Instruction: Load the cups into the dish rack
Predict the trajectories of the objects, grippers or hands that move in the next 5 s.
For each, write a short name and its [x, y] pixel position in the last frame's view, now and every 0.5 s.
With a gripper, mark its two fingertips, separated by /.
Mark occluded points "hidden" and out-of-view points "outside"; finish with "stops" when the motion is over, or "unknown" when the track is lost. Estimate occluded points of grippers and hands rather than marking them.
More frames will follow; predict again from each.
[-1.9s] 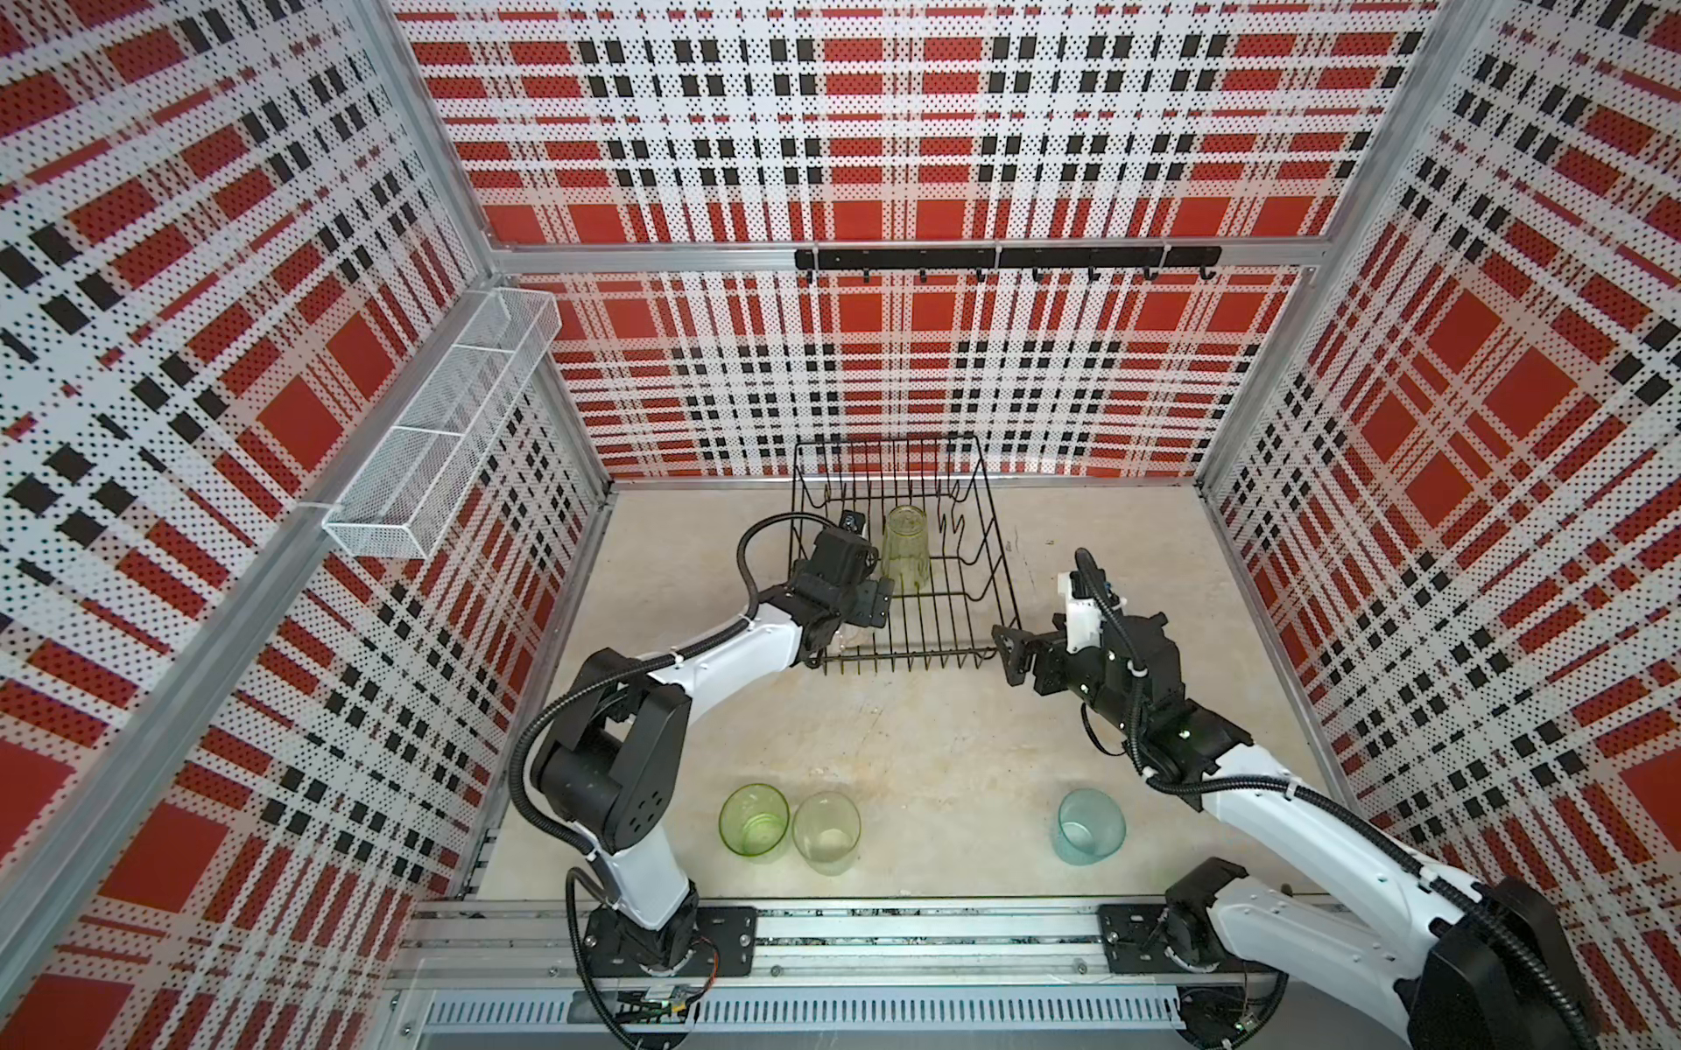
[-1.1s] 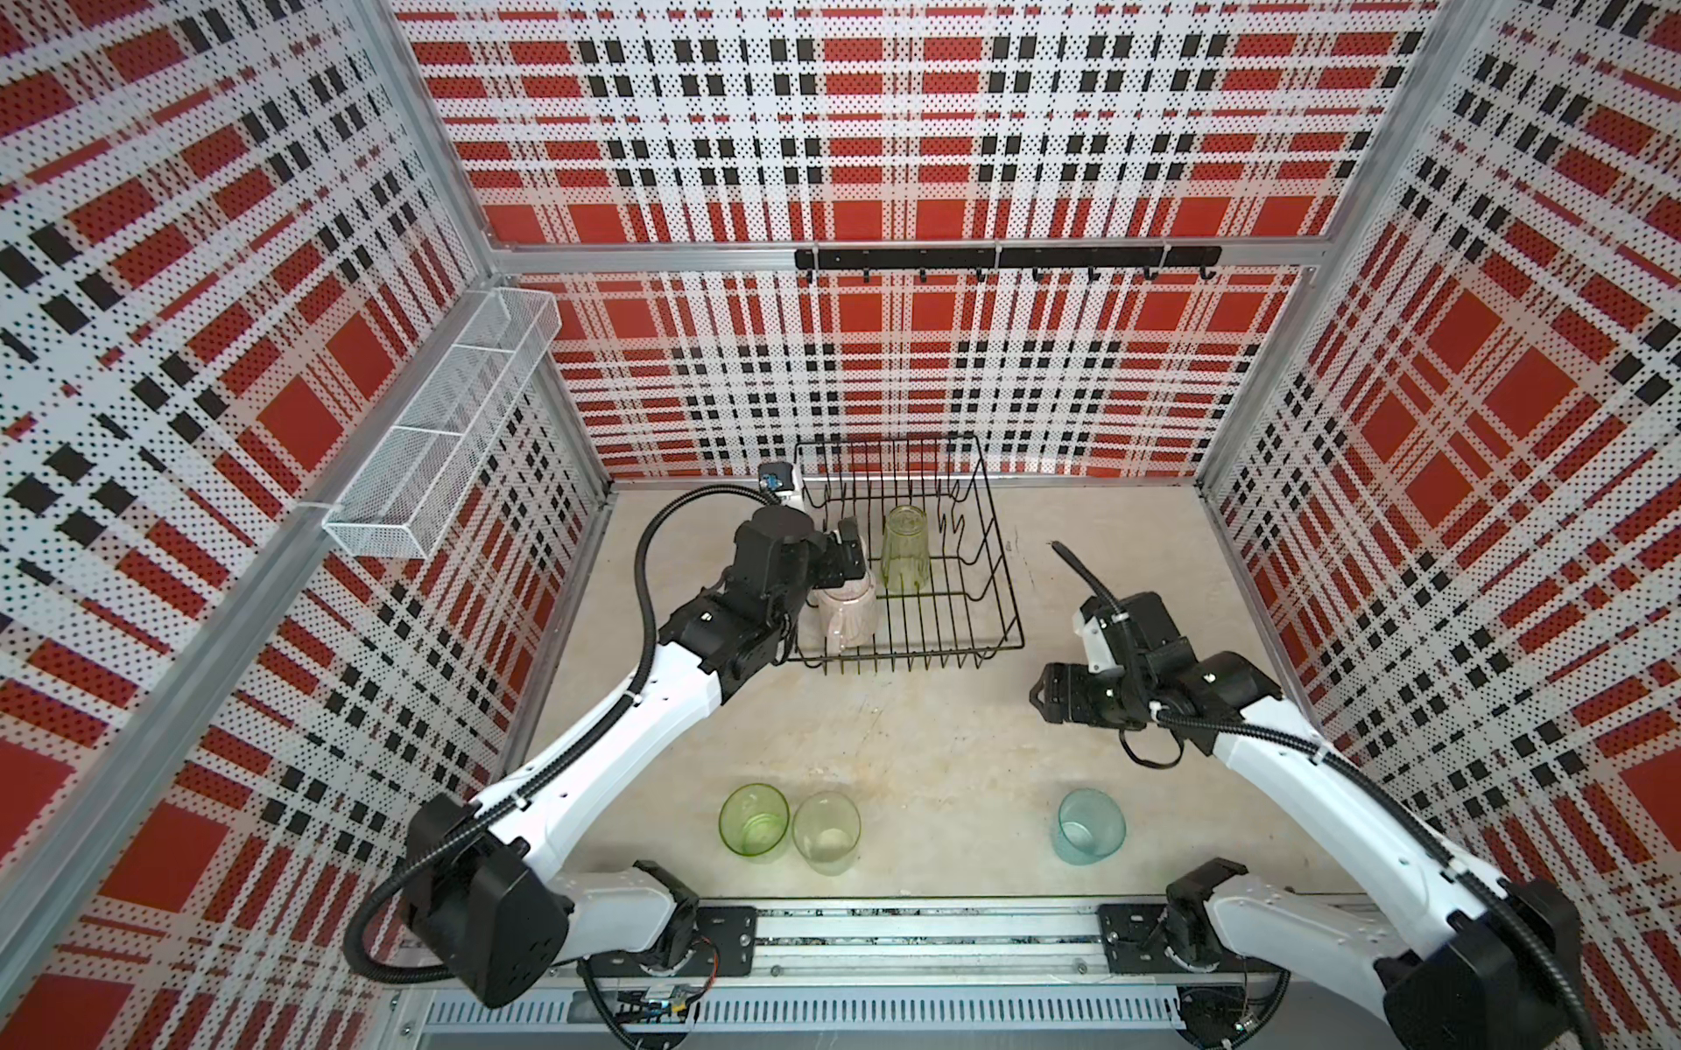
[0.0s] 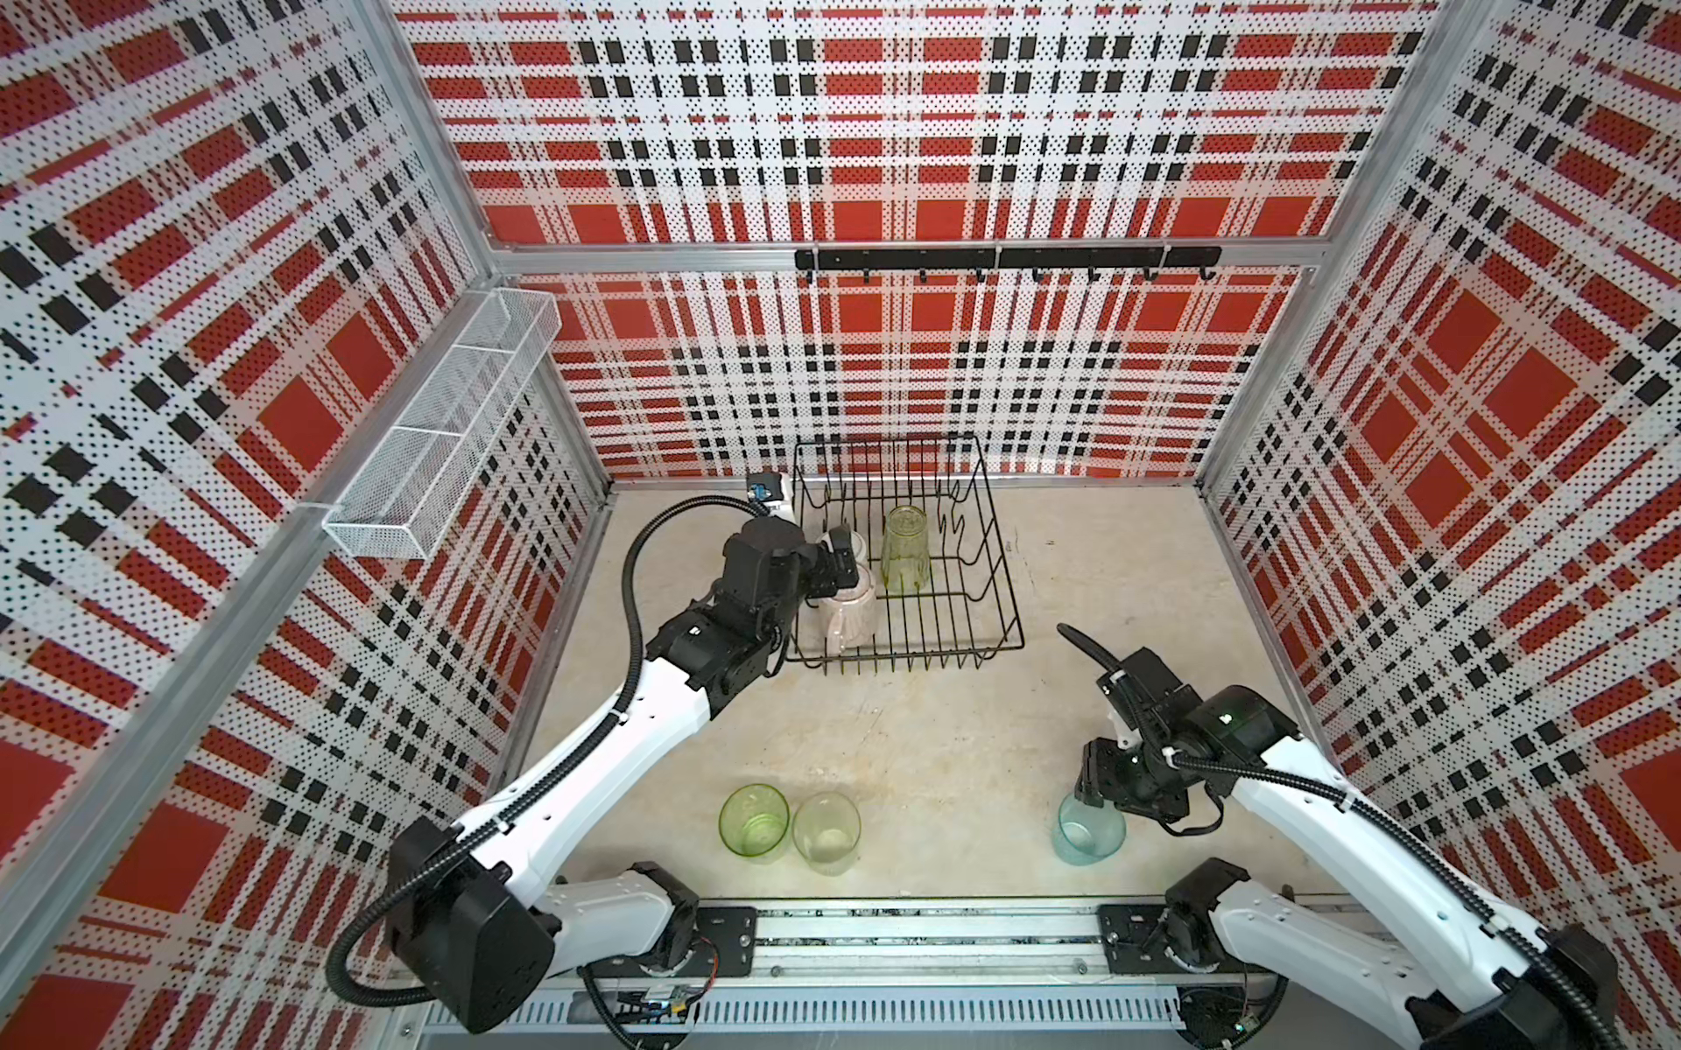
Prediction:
teal cup: [1087, 824] [1074, 819] [1043, 730] [983, 648] [943, 621] [928, 616] [916, 611] [906, 602] [894, 568] [904, 567] [913, 583]
robot's left gripper: [775, 538]/[847, 530] [771, 538]/[843, 532] [806, 546]/[874, 545] [900, 575]/[935, 574] [910, 593]/[924, 595] [929, 605]/[935, 610] [934, 610]/[940, 610] [924, 604]/[929, 601] [898, 582]/[910, 577] [899, 552]/[941, 555] [888, 561]/[936, 573]
robot's right gripper: [1078, 792]/[1123, 803] [1085, 806]/[1104, 810] [1070, 745]/[1074, 746] [1016, 645]/[1019, 645] [963, 623]/[964, 624] [948, 618]/[948, 619] [934, 621]/[935, 622] [928, 617]/[929, 620] [947, 613]/[966, 634] [1021, 653]/[1074, 667] [1042, 660]/[1098, 681]

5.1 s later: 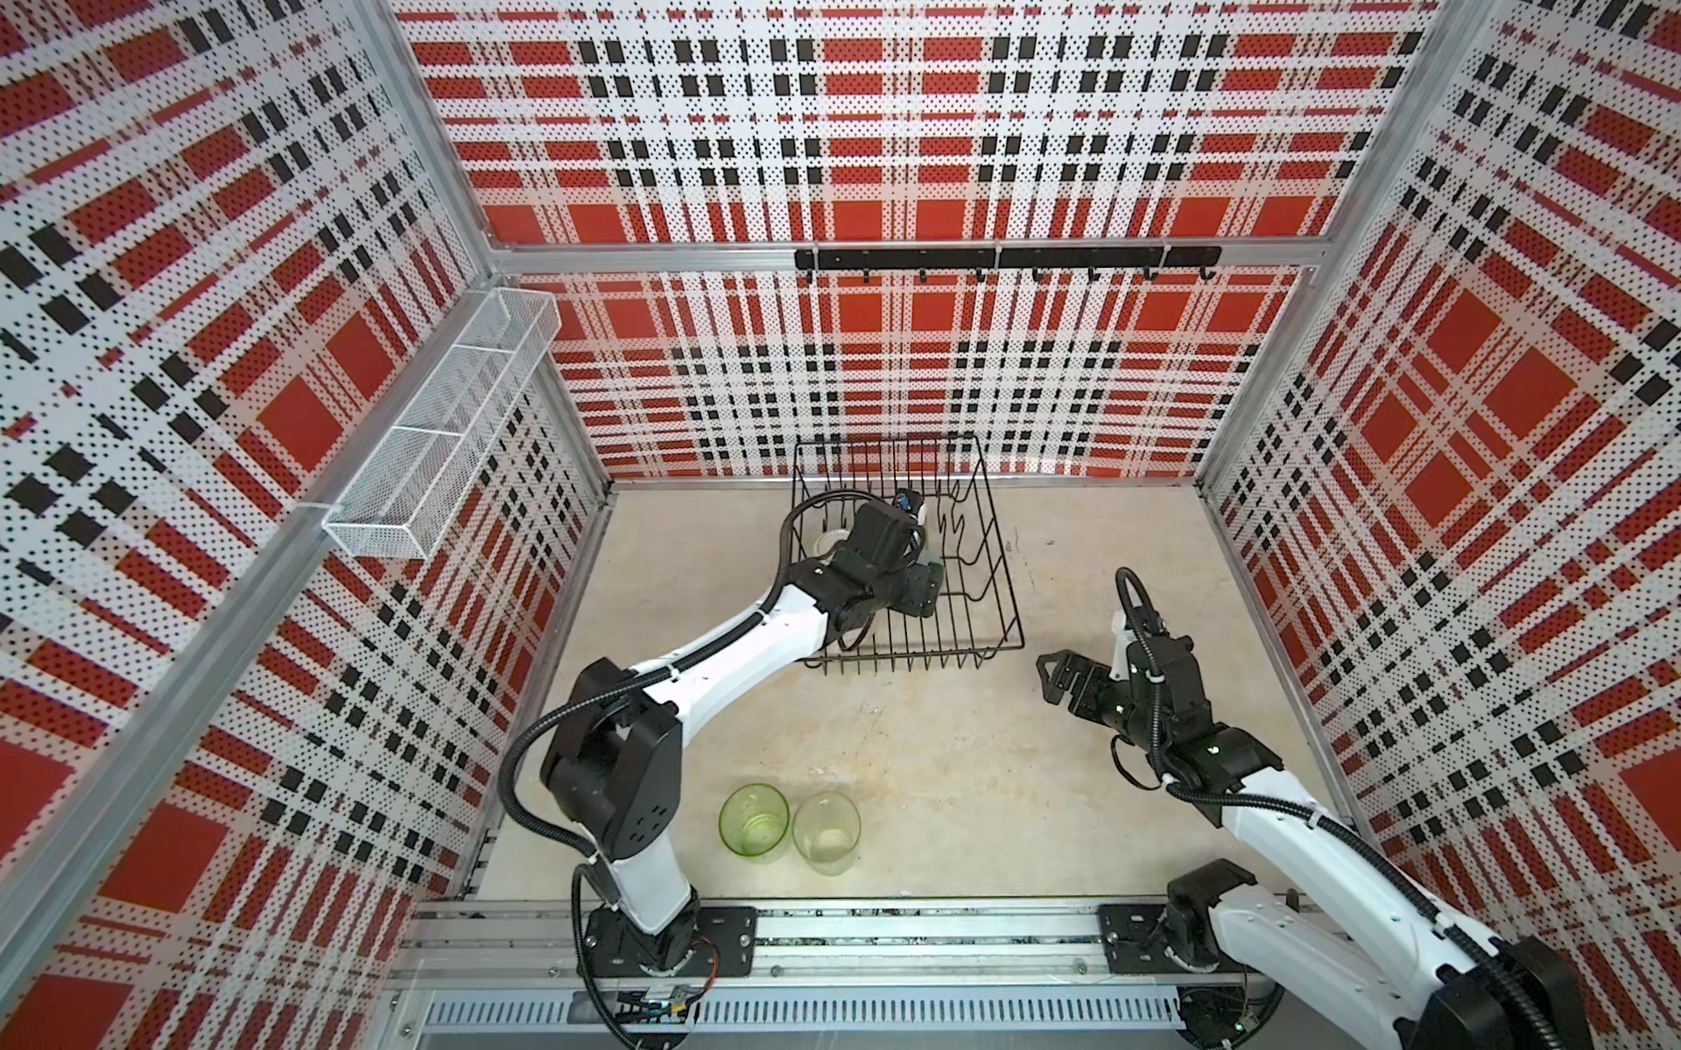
teal cup: [914, 588] [914, 612] [911, 619] stops
green cup: [754, 819] [754, 819] [754, 819] [754, 819] [754, 819] [754, 819] [754, 819] [754, 819] [787, 763] [843, 674] [949, 600]
robot's left gripper: [891, 566]/[939, 580] [886, 596]/[931, 615] [882, 598]/[932, 621] [888, 584]/[942, 607] [812, 537]/[886, 550] [655, 621]/[723, 601] [653, 648]/[711, 615] [654, 650]/[709, 616] [648, 649]/[703, 613] [689, 564]/[738, 533] [865, 544]/[894, 537]
robot's right gripper: [1040, 661]/[1095, 681] [1044, 661]/[1100, 681] [1050, 654]/[1106, 675] [1132, 584]/[1178, 623] [1082, 592]/[1128, 621] [888, 643]/[941, 628] [759, 787]/[810, 751] [758, 798]/[786, 778] [765, 772]/[769, 769] [851, 671]/[855, 670] [1006, 598]/[1008, 599]

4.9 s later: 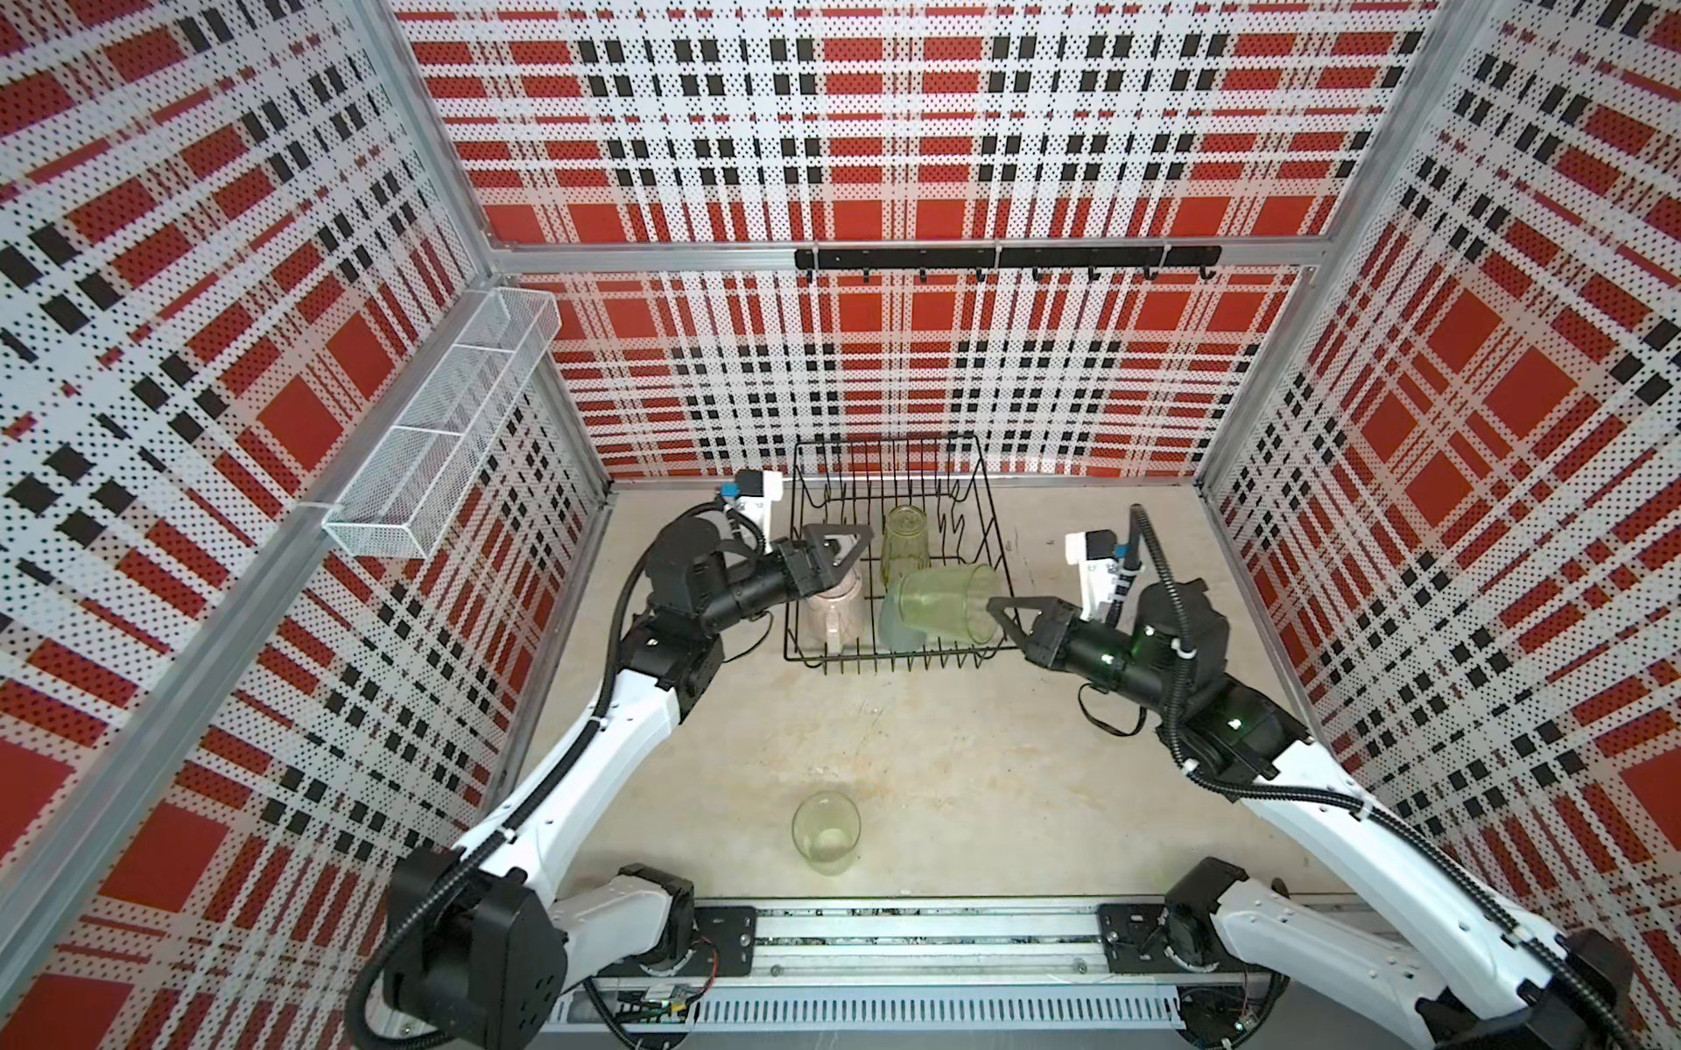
green cup: [946, 601] [961, 593] [951, 585] [951, 577] [951, 570] [944, 526] [966, 531] [974, 570] [971, 605] stops
robot's left gripper: [836, 543]/[867, 531] [934, 560]/[950, 561] [952, 568]/[963, 574] [962, 571]/[969, 582] [953, 557]/[964, 566] [922, 497]/[969, 509] [940, 513]/[991, 530] [943, 545]/[990, 567] [950, 580]/[993, 612] [946, 591]/[989, 626] [950, 593]/[993, 627]
robot's right gripper: [988, 606]/[990, 606] [999, 598]/[999, 600] [982, 596]/[982, 598] [981, 591]/[981, 593] [985, 586]/[978, 604] [1061, 585]/[1071, 621] [1152, 593]/[1163, 638] [1139, 619]/[1160, 666] [1135, 615]/[1158, 663] [1136, 616]/[1160, 664] [1151, 616]/[1190, 660]

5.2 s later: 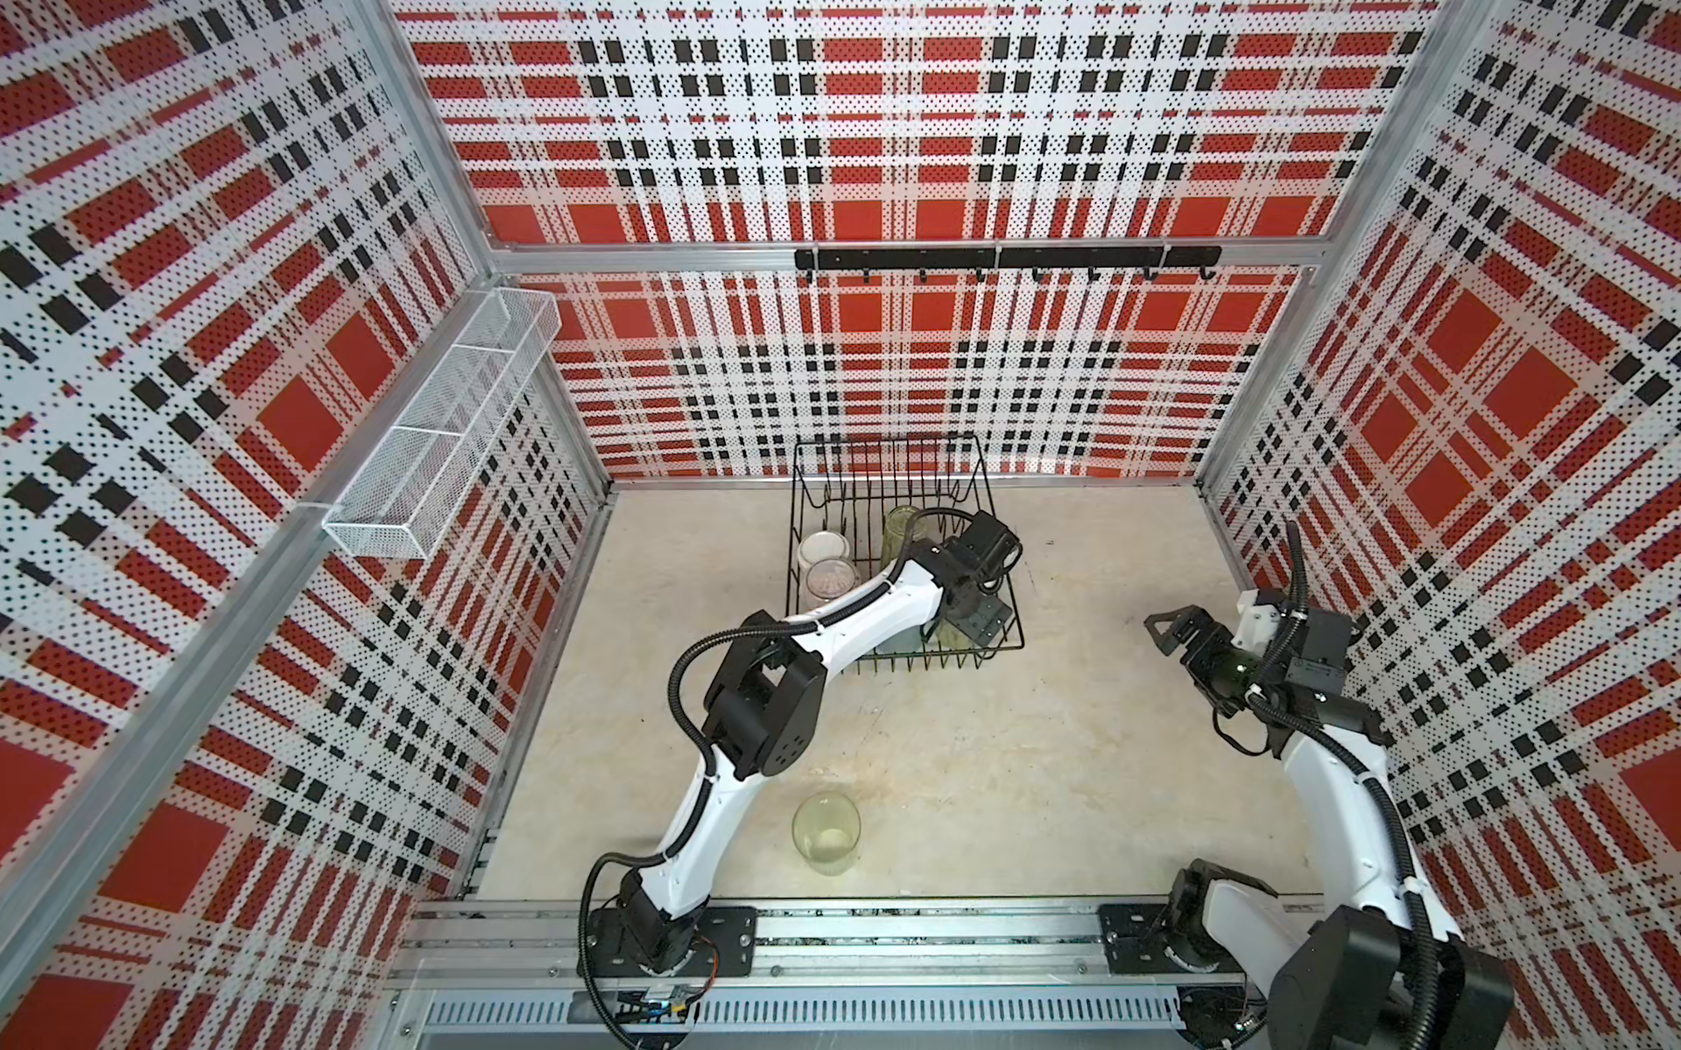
pale yellow cup: [825, 829] [825, 829] [825, 829] [825, 829] [825, 829] [850, 776] [929, 666] [981, 640] [990, 621] [985, 619] hidden
robot's left gripper: [950, 594]/[993, 627] [945, 577]/[996, 612] [852, 517]/[927, 539] [688, 572]/[754, 549] [664, 618]/[709, 577] [669, 602]/[712, 563] [826, 583]/[876, 576] [915, 617]/[966, 627] [941, 634]/[993, 646] [956, 627]/[988, 629] [970, 632]/[984, 631]
robot's right gripper: [1150, 621]/[1190, 665] [1182, 606]/[1236, 649] [1081, 610]/[1143, 629] [896, 717]/[957, 696] [827, 819]/[860, 791] [853, 787]/[857, 785] [959, 661]/[964, 661] [1006, 644]/[1010, 647] [1012, 625]/[1016, 628] stops

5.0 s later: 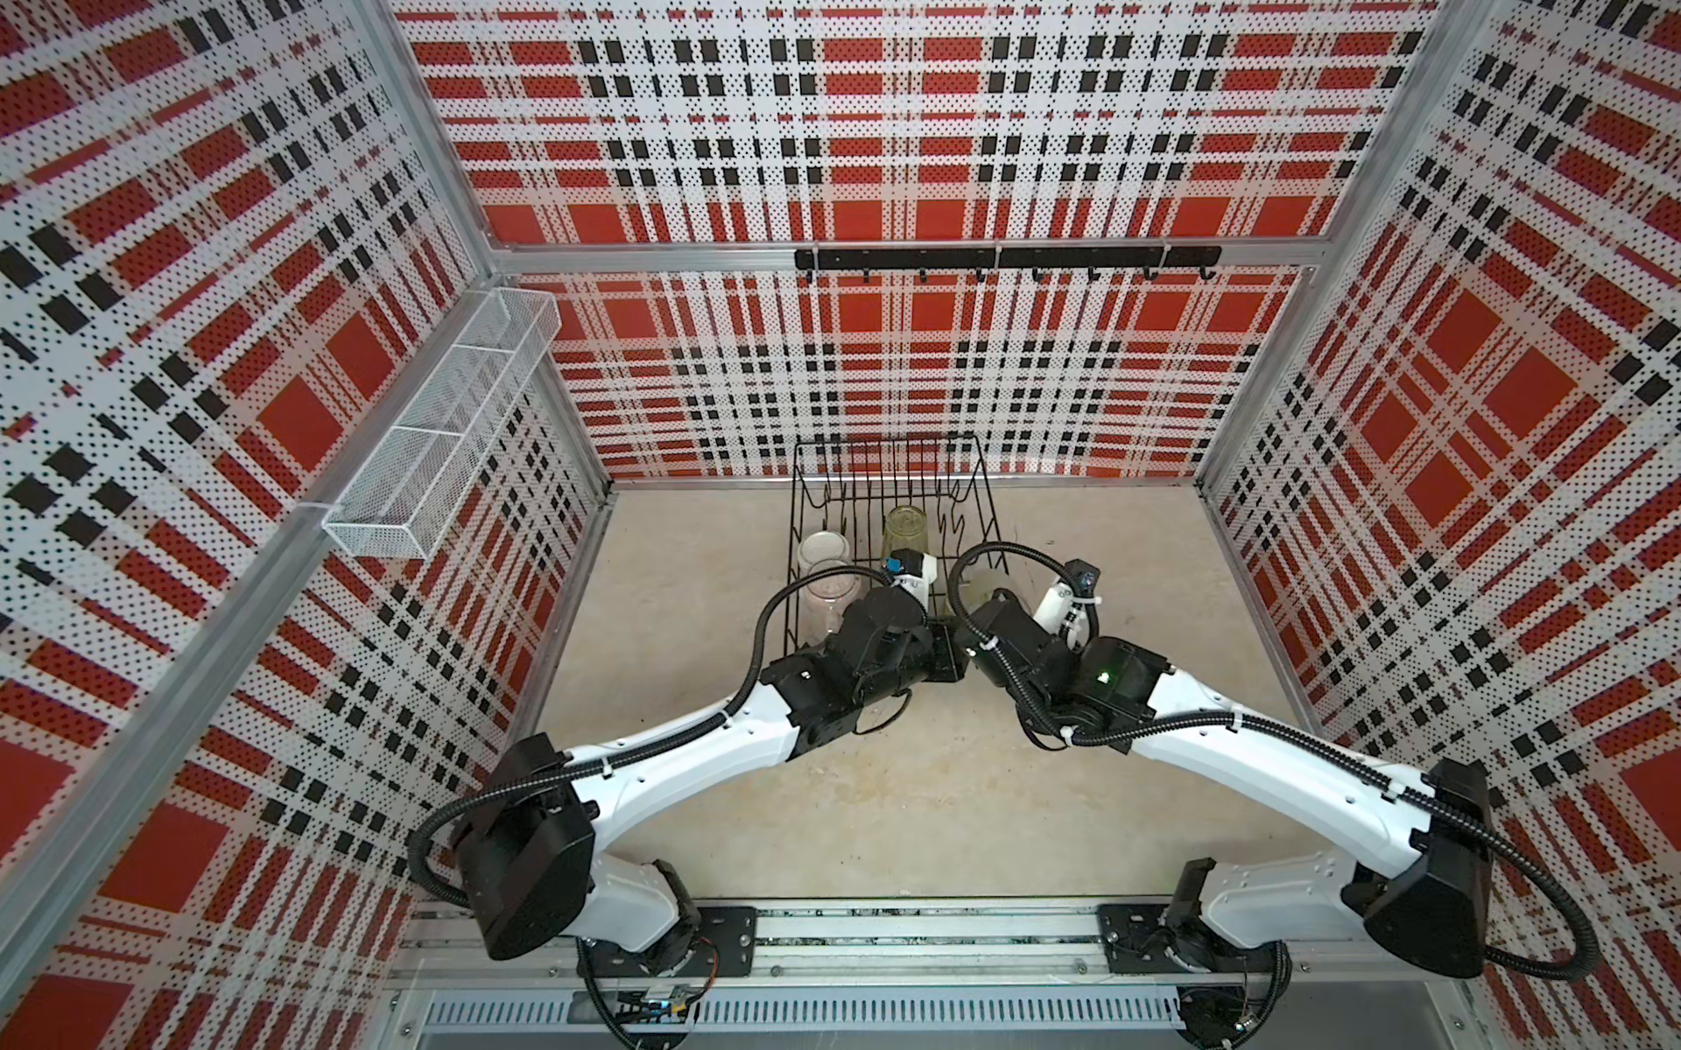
pale yellow cup: hidden [974, 619] [967, 615] [979, 617] [985, 621] [987, 594] [991, 552] [965, 542] [950, 545] [944, 555] [942, 560]
robot's left gripper: [970, 632]/[984, 631] [987, 619]/[990, 619] [956, 586]/[959, 586] [961, 608]/[963, 610] [964, 616]/[966, 618] [949, 608]/[968, 626] [818, 595]/[855, 591] [736, 601]/[774, 581] [729, 612]/[765, 591] stops
robot's right gripper: [1016, 627]/[1023, 630] [981, 624]/[1035, 642] [984, 621]/[1048, 640] [1016, 593]/[1052, 618] [972, 596]/[993, 623] [959, 583]/[984, 604] [970, 534]/[1021, 539] [954, 515]/[1004, 516] [931, 518]/[978, 516] [927, 538]/[971, 533] [928, 535]/[973, 529]

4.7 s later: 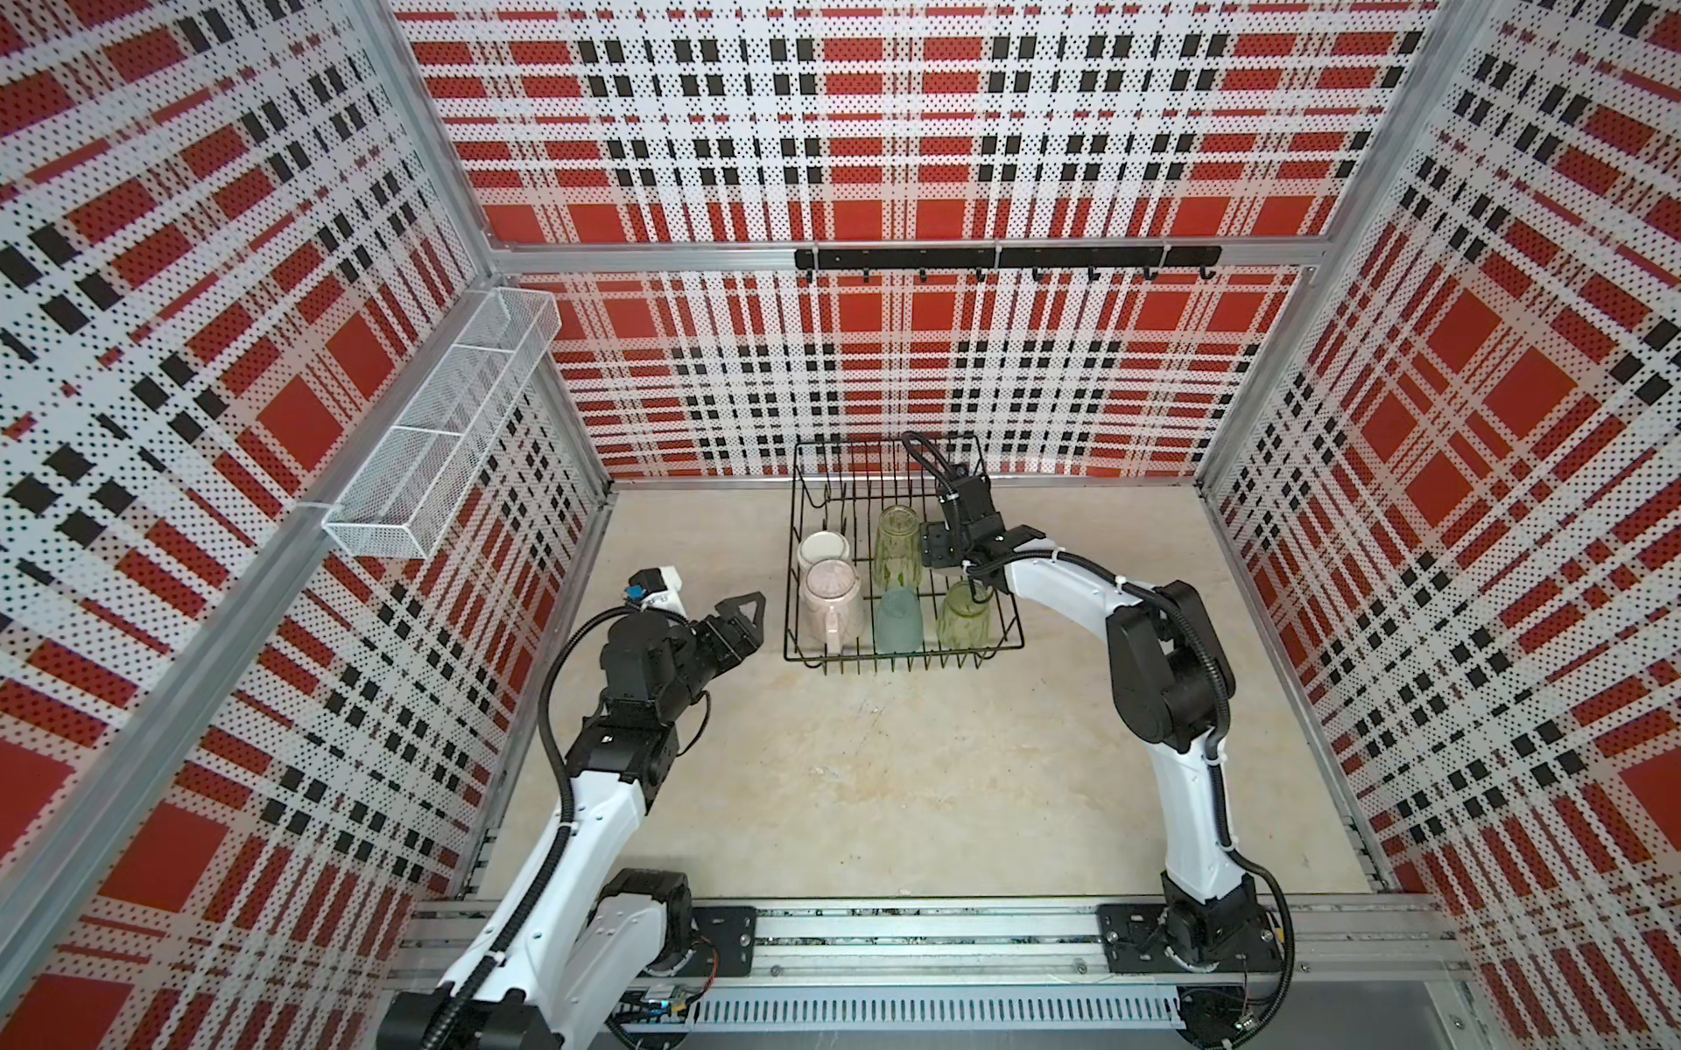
robot's right gripper: [927, 536]/[971, 531] [925, 535]/[974, 529] [926, 535]/[976, 527] [939, 512]/[1000, 504] [884, 503]/[944, 487] [837, 539]/[893, 517] [851, 531]/[905, 514] [884, 537]/[926, 529] stops

